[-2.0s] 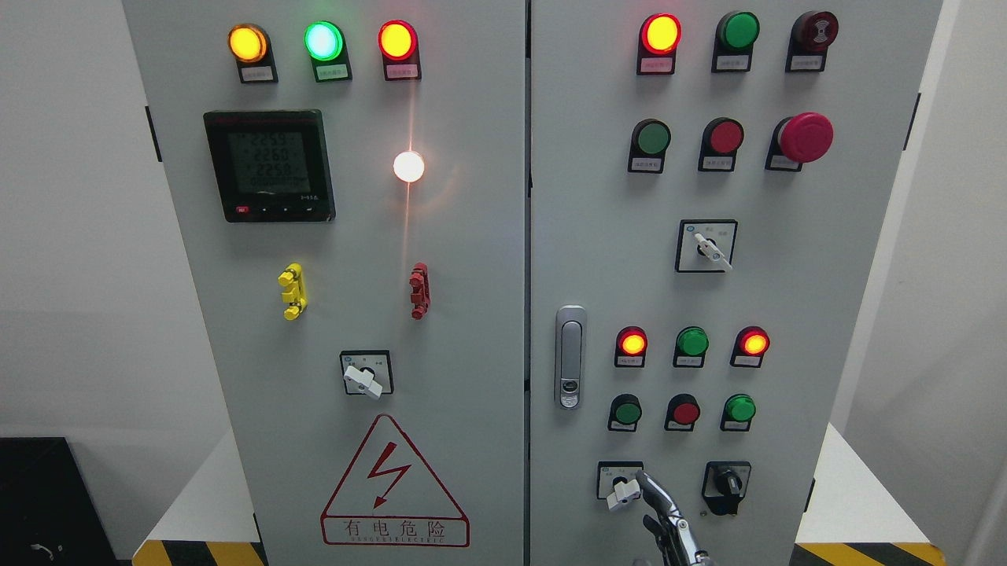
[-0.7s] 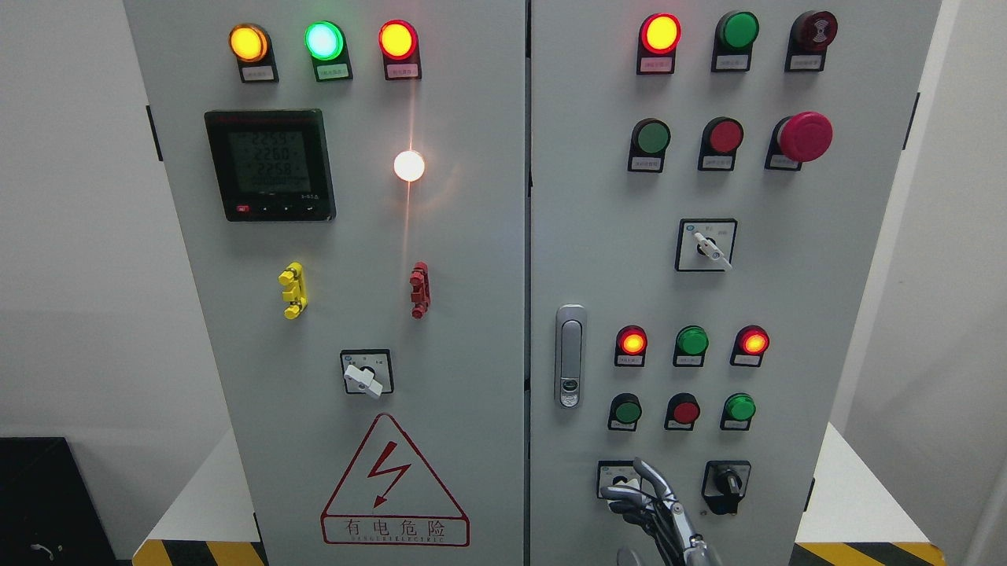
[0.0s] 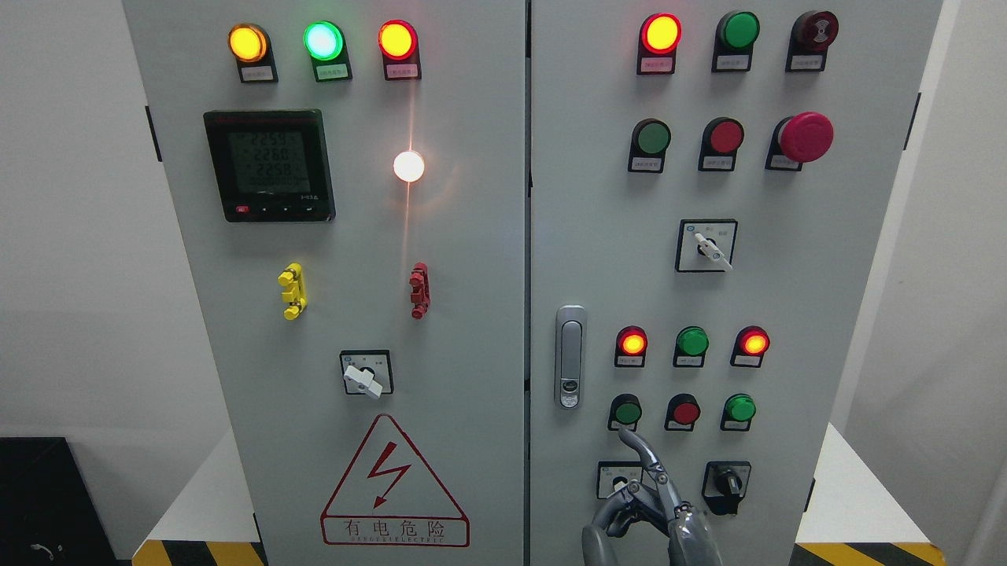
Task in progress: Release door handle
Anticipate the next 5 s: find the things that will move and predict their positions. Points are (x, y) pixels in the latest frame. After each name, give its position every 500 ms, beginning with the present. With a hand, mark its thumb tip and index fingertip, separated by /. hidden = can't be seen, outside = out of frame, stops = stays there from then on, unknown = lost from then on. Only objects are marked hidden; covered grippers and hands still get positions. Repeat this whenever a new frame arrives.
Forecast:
grey robot hand: (590, 528)/(620, 431) (574, 492)/(614, 401) (565, 478)/(607, 385) (555, 469)/(592, 379) (548, 465)/(575, 379) (544, 463)/(567, 381) (540, 463)/(566, 382) stops

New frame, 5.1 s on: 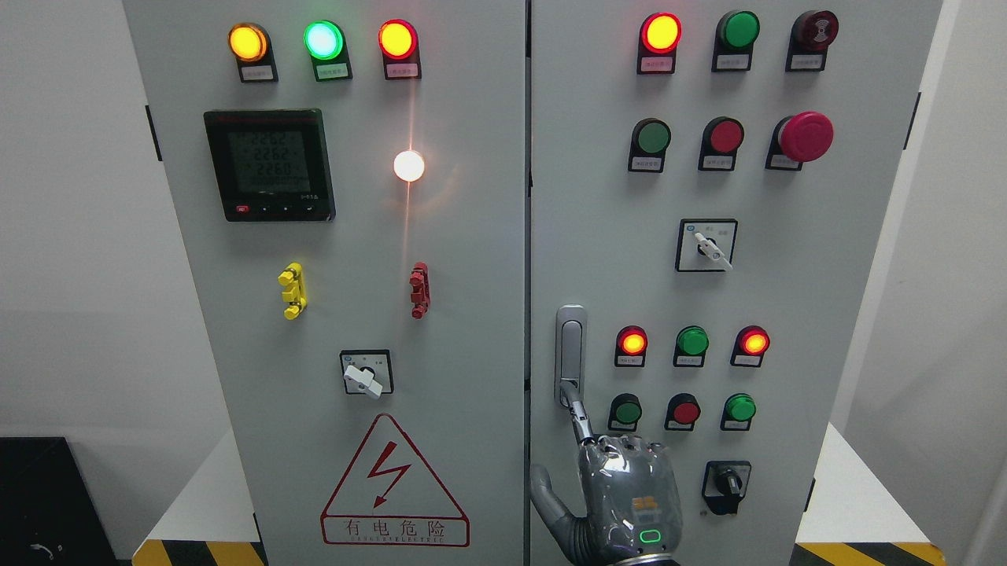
robot's right hand: (564, 478) (565, 478) (564, 481) (564, 483) (565, 485) (565, 487) (568, 488) (568, 489) (568, 492) (566, 498) (565, 501)

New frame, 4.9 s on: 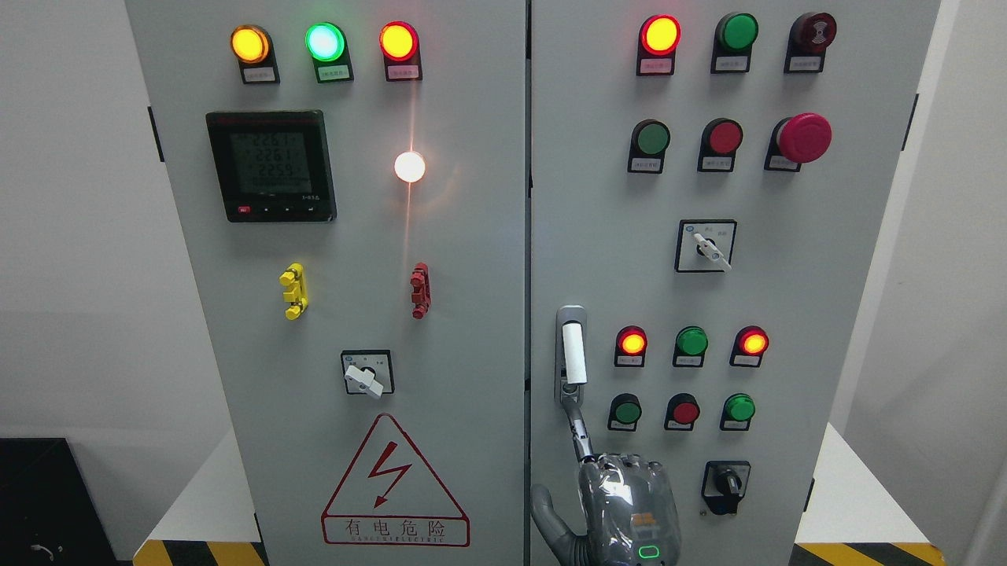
grey robot hand: (537, 484)/(565, 395) (537, 486)/(565, 396) (537, 484)/(565, 394) (537, 482)/(565, 398) (539, 479)/(566, 412) (542, 476)/(567, 426) (543, 475)/(570, 452) (530, 497)/(576, 504) (521, 501)/(587, 516) (521, 474)/(594, 495) (526, 438)/(597, 459)

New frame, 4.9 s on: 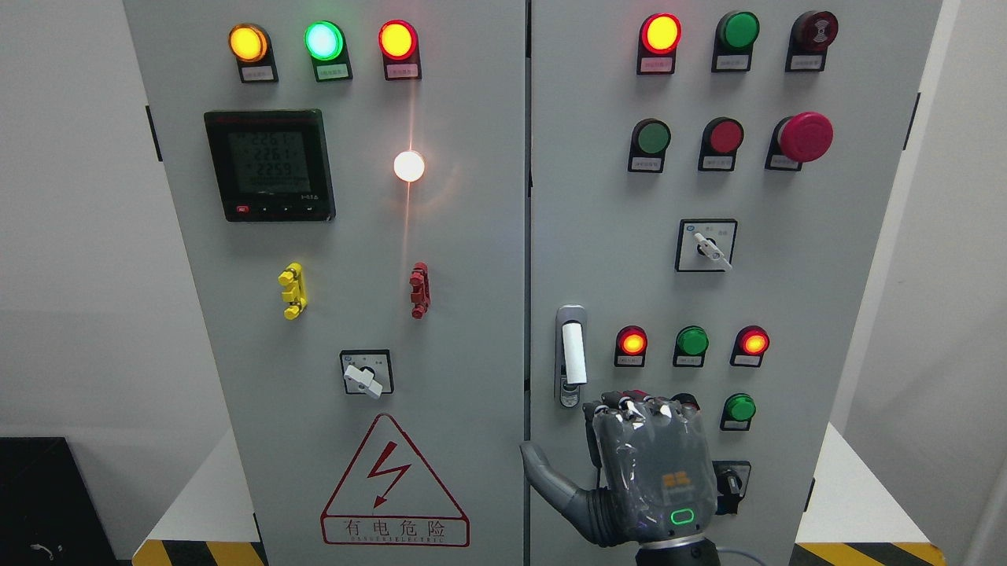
grey robot hand: (524, 443)/(596, 464) (537, 417)/(602, 439) (541, 404)/(603, 428) (544, 394)/(604, 417) (549, 382)/(606, 407) (557, 376)/(610, 407) (559, 374)/(614, 404) (559, 373)/(615, 404) (562, 371)/(615, 404) stops

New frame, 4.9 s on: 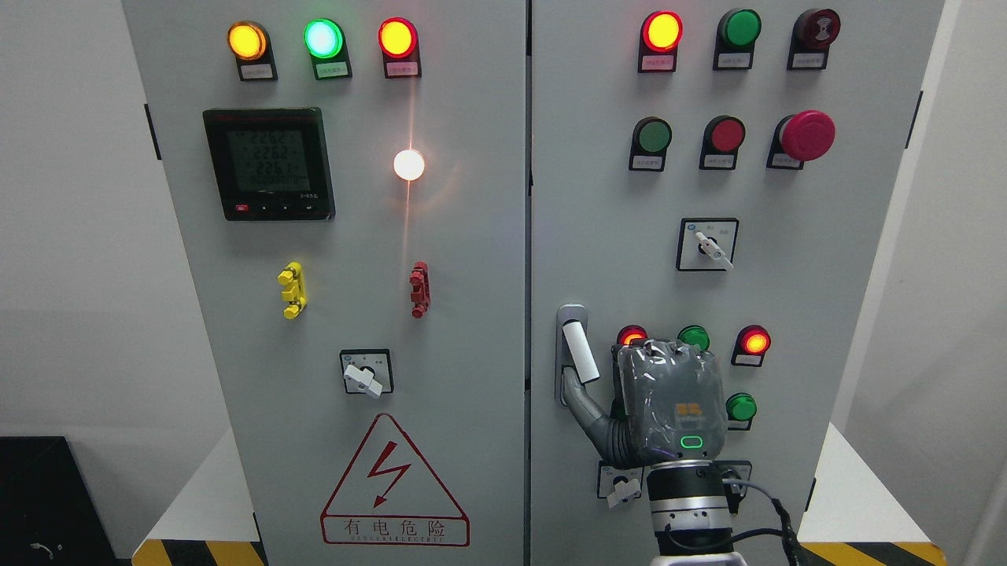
grey robot hand: (568, 368)/(620, 401) (571, 368)/(622, 399) (574, 367)/(624, 398) (577, 368)/(626, 398) (580, 368)/(627, 398) (584, 366)/(631, 398) (588, 364)/(634, 398) (592, 362)/(638, 398) stops

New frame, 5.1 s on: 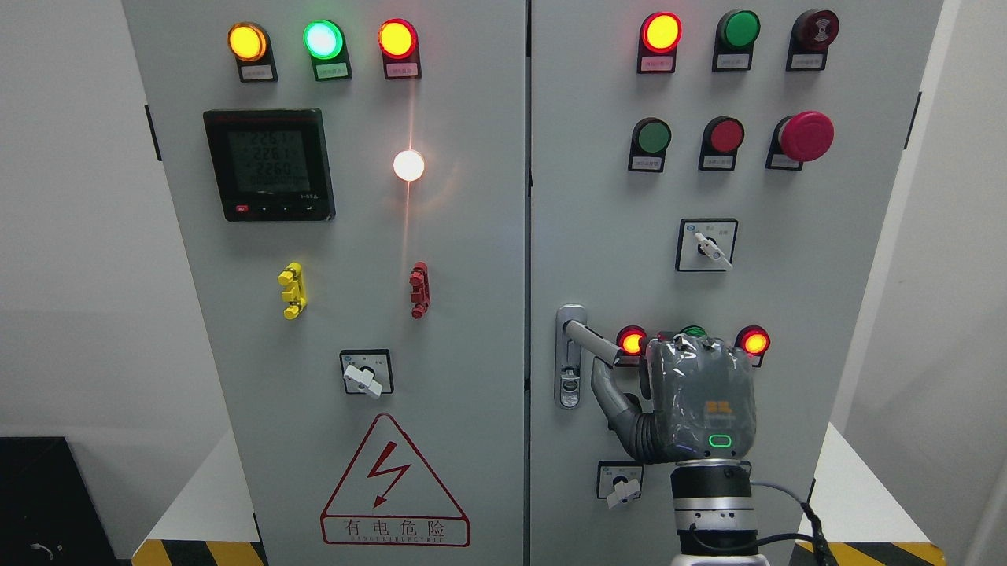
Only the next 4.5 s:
grey robot hand: (599, 358)/(645, 395) (603, 357)/(648, 393) (604, 355)/(650, 392) (606, 354)/(651, 392) (606, 354)/(652, 392) (607, 354)/(653, 392) (608, 354)/(654, 392) (610, 355)/(655, 394) (609, 366)/(655, 406) (606, 390)/(652, 426)

